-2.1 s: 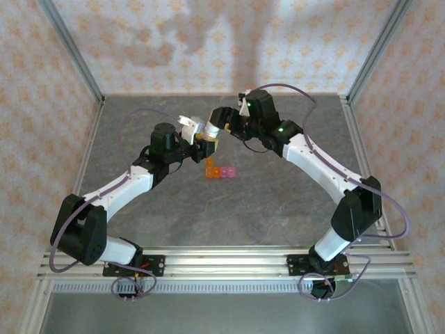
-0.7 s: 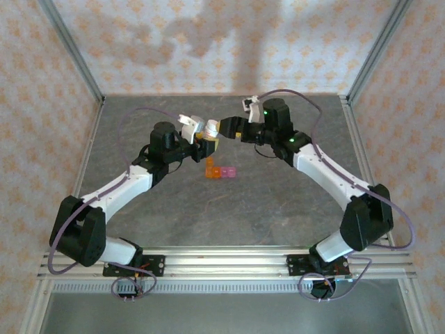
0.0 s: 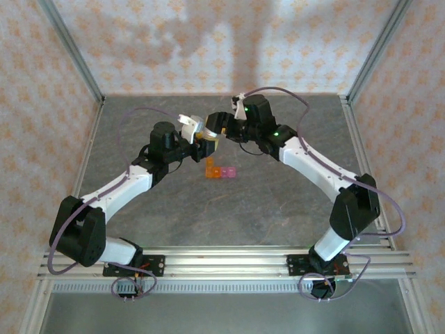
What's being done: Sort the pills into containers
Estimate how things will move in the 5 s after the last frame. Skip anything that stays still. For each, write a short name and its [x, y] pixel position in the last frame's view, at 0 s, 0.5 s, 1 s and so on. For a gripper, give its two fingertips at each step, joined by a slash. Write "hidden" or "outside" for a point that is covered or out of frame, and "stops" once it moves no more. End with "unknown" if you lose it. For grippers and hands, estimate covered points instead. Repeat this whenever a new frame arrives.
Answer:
robot's right gripper: [206, 123]/[219, 128] [208, 124]/[215, 125] [209, 126]/[219, 126] [224, 120]/[237, 126] [214, 120]/[227, 127] [209, 119]/[222, 125] [210, 122]/[218, 125] [216, 123]/[225, 125] [223, 120]/[236, 125] [210, 121]/[222, 126] [208, 122]/[217, 125]

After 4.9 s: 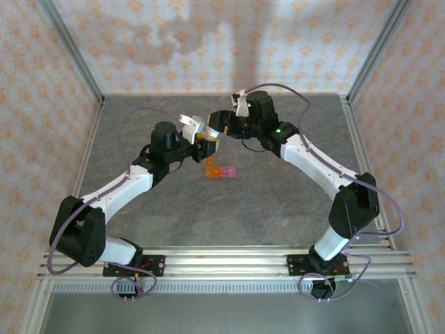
robot's right gripper: [208, 122]/[218, 125] [211, 123]/[216, 124] [214, 124]/[218, 125] [215, 123]/[223, 124] [218, 124]/[227, 125] [226, 127]/[235, 128] [219, 124]/[231, 126] [210, 123]/[222, 125] [211, 121]/[217, 122] [216, 122]/[220, 121] [215, 118]/[219, 119]

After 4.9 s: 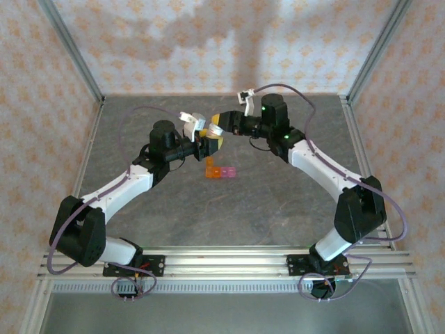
white pill bottle: [212, 135] [211, 133] [212, 134] [212, 134] [212, 134] [211, 133] [211, 132] [211, 131] [207, 130] [186, 125] [168, 122]
white bottle cap: [218, 124] [218, 121] [218, 123] [218, 123] [215, 121] [212, 119] [208, 118] hidden hidden hidden [189, 125]
robot's left gripper: [215, 133]/[221, 138] [213, 131]/[220, 135] [214, 132]/[220, 137] [214, 132]/[220, 137] [214, 131]/[220, 136] [213, 131]/[219, 136] [213, 130]/[219, 135] [213, 130]/[219, 135] [208, 129]/[215, 133] [186, 123]/[195, 126] [164, 121]/[173, 121]
robot's right gripper: [215, 120]/[219, 120] [215, 116]/[219, 117] [215, 118]/[220, 118] [216, 117]/[220, 117] [215, 118]/[223, 118] [221, 119]/[229, 119] [225, 121]/[234, 122] [226, 122]/[235, 123] [229, 121]/[238, 122] [225, 116]/[236, 119] [205, 121]/[217, 122]

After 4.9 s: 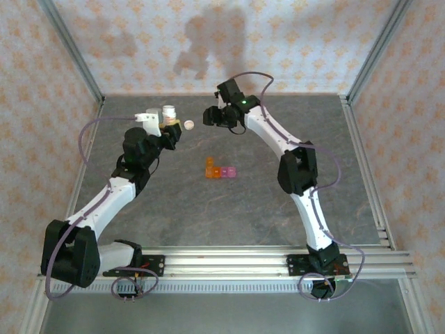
white pill bottle: [170, 122] [160, 121] [172, 132] [183, 142] [187, 150] [188, 153] [188, 153] [190, 156] [194, 159] [197, 162] [197, 161]
robot's left gripper: [168, 121]/[177, 122] [158, 121]/[167, 121] [165, 127]/[173, 128] [184, 144]/[192, 146] [187, 153]/[195, 155] [187, 155]/[195, 157] [188, 156]/[196, 158] [188, 158]/[196, 160] [194, 163]/[202, 165] stops
robot's right gripper: [206, 121]/[218, 122] [199, 120]/[210, 121] [201, 124]/[212, 125] [223, 139]/[235, 139] [235, 163]/[246, 163] [234, 163]/[245, 163] [234, 171]/[244, 171] [234, 173]/[244, 172] [232, 172]/[243, 172] [229, 167]/[240, 166] [227, 167]/[238, 167]

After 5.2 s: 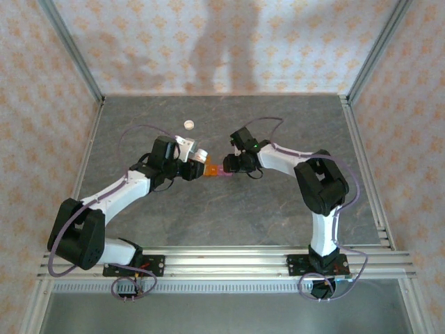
white pill bottle: [197, 161] [198, 165] [200, 169] [200, 168] [201, 168] [200, 171] stops
robot's left gripper: [196, 164]/[204, 167] [196, 170]/[204, 173] [197, 175]/[204, 177] [196, 174]/[203, 177] [197, 174]/[205, 176] [194, 174]/[202, 177] [194, 176]/[202, 180] [193, 175]/[201, 178] stops

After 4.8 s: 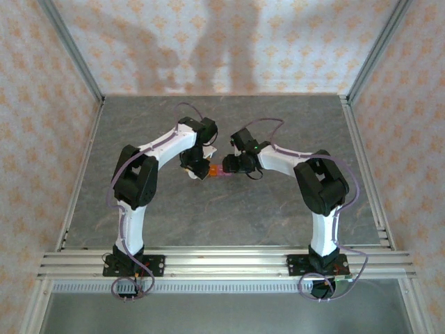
white pill bottle: [198, 170] [198, 171] [198, 171] [199, 171] [198, 168] [198, 161] [194, 153] [178, 141] [163, 135] stops
robot's left gripper: [192, 173]/[200, 178] [192, 173]/[200, 178] [191, 173]/[199, 179] [191, 173]/[199, 178] [192, 171]/[199, 176] [190, 167]/[198, 172] [187, 153]/[196, 157] [172, 138]/[182, 140] [155, 133]/[165, 133] stops
robot's right gripper: [226, 168]/[237, 168] [226, 168]/[237, 168] [226, 168]/[237, 168] [226, 169]/[236, 168] [226, 169]/[237, 168] [226, 168]/[236, 168] [225, 163]/[236, 163] [221, 143]/[234, 144] [197, 118]/[212, 119] [188, 126]/[202, 126] [184, 128]/[200, 126]

